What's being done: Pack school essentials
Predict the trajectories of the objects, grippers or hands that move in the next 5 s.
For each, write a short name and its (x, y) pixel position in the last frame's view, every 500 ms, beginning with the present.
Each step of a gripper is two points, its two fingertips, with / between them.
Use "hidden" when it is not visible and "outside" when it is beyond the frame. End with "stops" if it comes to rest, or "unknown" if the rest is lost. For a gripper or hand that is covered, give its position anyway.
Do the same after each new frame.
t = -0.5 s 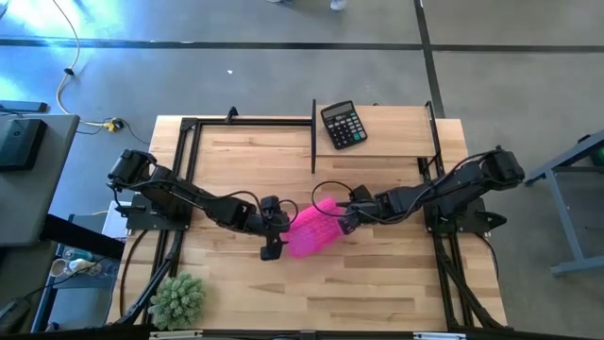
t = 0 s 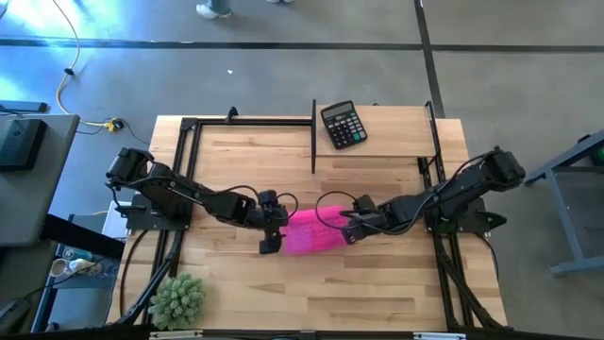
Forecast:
robot's left gripper: (285, 212)/(286, 232) (282, 203)/(285, 223) (281, 206)/(284, 225) (281, 208)/(282, 228) (274, 197)/(273, 220) (274, 206)/(271, 226) (264, 209)/(259, 229) (250, 204)/(244, 224) (244, 204)/(238, 224) (240, 199)/(233, 221) (240, 194)/(236, 216)
robot's right gripper: (348, 228)/(355, 224) (348, 229)/(356, 225) (347, 227)/(355, 224) (346, 224)/(353, 219) (337, 209)/(339, 200) (359, 197)/(359, 184) (372, 198)/(373, 187) (385, 191)/(386, 180) stops

